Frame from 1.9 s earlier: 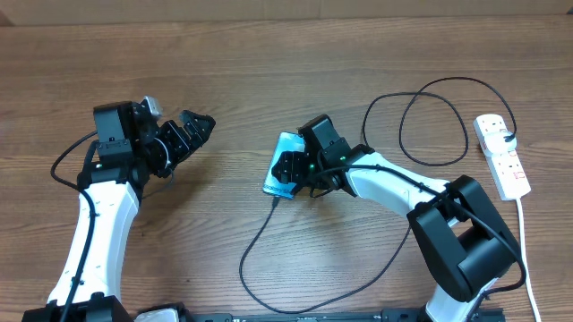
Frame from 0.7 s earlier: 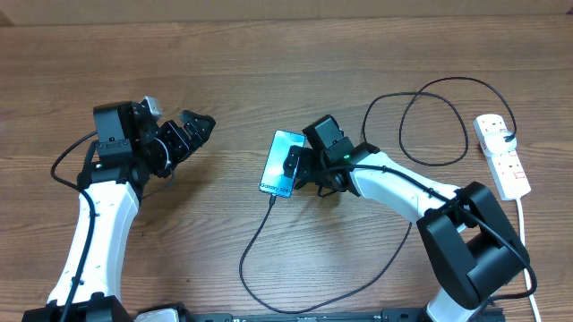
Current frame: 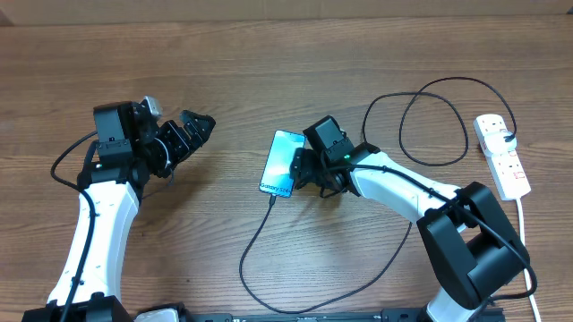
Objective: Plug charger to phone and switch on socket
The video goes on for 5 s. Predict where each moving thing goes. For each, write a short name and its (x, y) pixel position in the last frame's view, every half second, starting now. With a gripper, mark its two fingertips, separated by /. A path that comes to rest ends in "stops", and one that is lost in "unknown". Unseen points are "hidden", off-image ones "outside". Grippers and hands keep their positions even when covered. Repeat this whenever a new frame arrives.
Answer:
robot's right gripper: (295, 169)/(326, 177) (316, 176)/(316, 176) (314, 176)/(316, 176) (314, 176)/(314, 176) (313, 175)/(314, 175) (330, 186)/(330, 186) (365, 169)/(387, 180) (429, 161)/(465, 192) (510, 165)/(532, 208) (553, 162)/(553, 162) (531, 158)/(531, 158)

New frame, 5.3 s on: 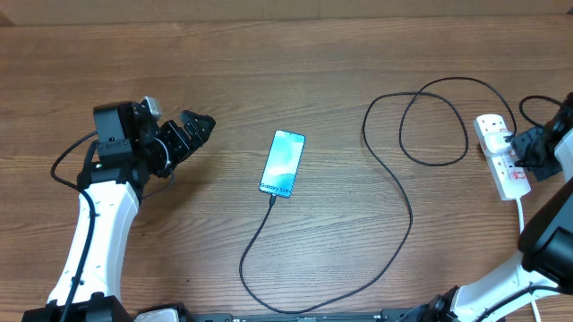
robot's right gripper: (523, 158)/(524, 159) (515, 154)/(527, 167) (512, 156)/(530, 175) (503, 163)/(528, 189) (500, 142)/(532, 175) stops

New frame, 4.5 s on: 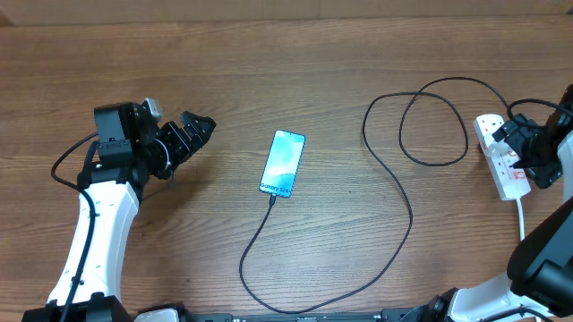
robot's left gripper: (185, 150)/(210, 125) (185, 150)/(210, 125) (181, 145)/(208, 120) (180, 144)/(207, 120) (182, 148)/(208, 124) (176, 127)/(203, 107) (191, 159)/(220, 147) (197, 181)/(226, 174) (196, 190)/(227, 190) (193, 188)/(226, 196) (194, 191)/(227, 198)

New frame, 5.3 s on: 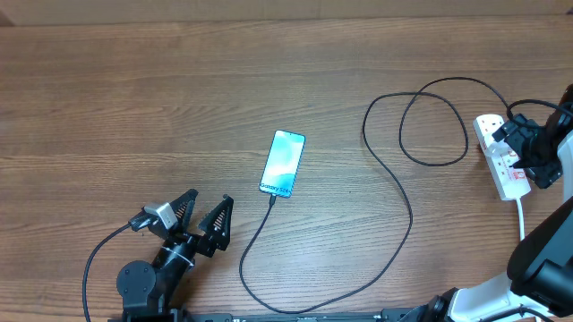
robot's left gripper: (194, 191)/(227, 198) (194, 191)/(227, 198) (188, 186)/(230, 202) (181, 183)/(227, 202) (161, 183)/(210, 193) (144, 191)/(192, 187) stops
robot's right gripper: (498, 140)/(530, 173) (498, 140)/(530, 173) (498, 140)/(530, 173) (498, 140)/(530, 173) (498, 140)/(530, 173) (498, 140)/(530, 173) (498, 140)/(530, 173) (498, 140)/(530, 173) (504, 135)/(537, 169) (530, 107)/(569, 144) (484, 96)/(529, 124)

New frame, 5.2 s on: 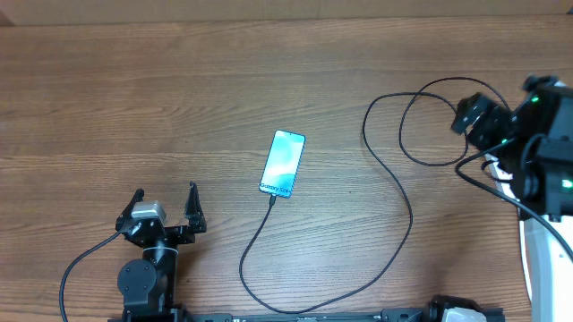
robot's right gripper: (460, 110)/(505, 134) (435, 154)/(476, 176) (399, 177)/(436, 193) (398, 176)/(433, 189) (398, 181)/(433, 192) (397, 192)/(432, 202) (393, 194)/(430, 197) (395, 187)/(435, 181) (399, 185)/(441, 177) stops

